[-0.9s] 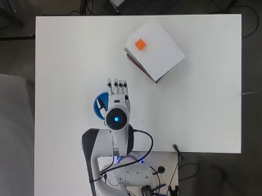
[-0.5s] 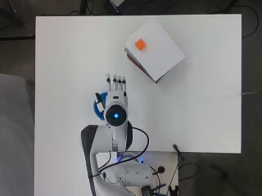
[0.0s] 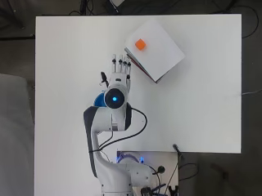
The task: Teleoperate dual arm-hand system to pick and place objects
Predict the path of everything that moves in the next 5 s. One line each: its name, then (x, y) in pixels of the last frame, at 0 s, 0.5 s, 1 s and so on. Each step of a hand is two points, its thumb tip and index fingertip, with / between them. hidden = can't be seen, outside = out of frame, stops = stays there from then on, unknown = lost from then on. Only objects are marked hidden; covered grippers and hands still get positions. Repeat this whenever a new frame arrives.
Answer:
orange cube: (140, 45) hidden (140, 45) (135, 51) (133, 53) hidden (133, 53) (132, 55) (117, 71) hidden hidden
white paper sheet: (155, 50) (155, 50) (155, 50) (150, 59) (149, 61) stops
white five-fingered robot hand: (102, 73)/(114, 55) (118, 31)/(134, 13) (131, 47)/(144, 33) (136, 52)/(140, 42) (124, 55)/(136, 41) (111, 58)/(123, 39) (124, 53)/(136, 38) (126, 56)/(131, 45) (113, 73)/(117, 61) (104, 84)/(113, 68) (96, 95)/(108, 76)

